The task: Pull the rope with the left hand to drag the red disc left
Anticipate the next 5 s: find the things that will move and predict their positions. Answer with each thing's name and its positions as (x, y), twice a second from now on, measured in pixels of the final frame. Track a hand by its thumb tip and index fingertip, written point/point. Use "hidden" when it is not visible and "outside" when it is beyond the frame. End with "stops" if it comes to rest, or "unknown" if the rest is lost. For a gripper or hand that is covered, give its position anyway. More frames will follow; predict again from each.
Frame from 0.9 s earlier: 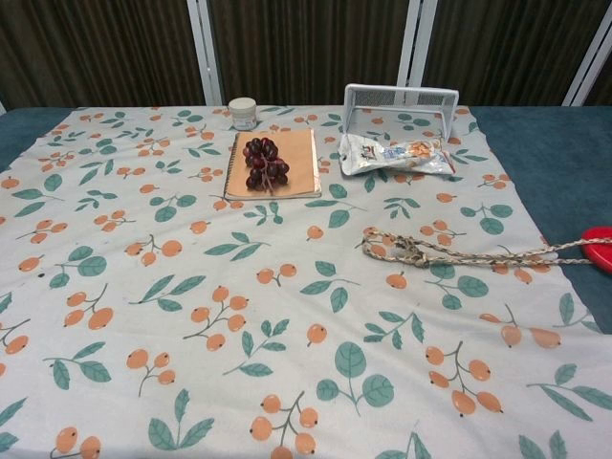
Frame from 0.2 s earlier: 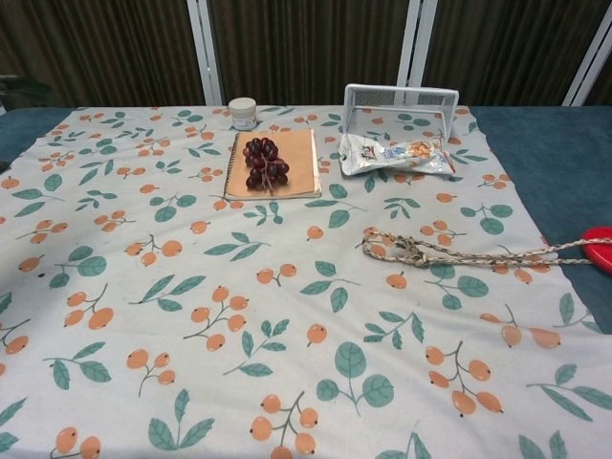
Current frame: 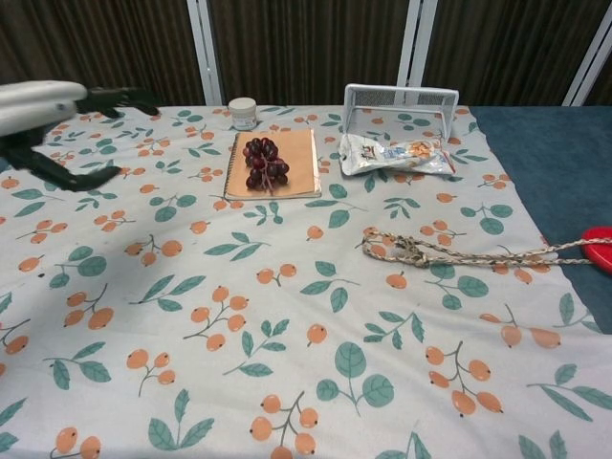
red disc: (603, 249) (603, 249) (603, 249) (603, 249) (603, 249) (603, 249) (568, 251) (404, 256) (114, 263) (43, 266) (39, 267)
braided beige rope: (457, 255) (457, 255) (457, 255) (457, 255) (459, 255) (461, 253) (424, 244) (251, 217) (59, 240) (21, 248) (14, 249)
five-fingered robot hand: (120, 169)/(157, 112) (275, 212)/(318, 157) (346, 244)/(390, 191) (361, 261)/(404, 221) (367, 257)/(393, 241) (369, 247)/(374, 246) (330, 232)/(328, 233) (146, 183)/(148, 179) outside outside outside

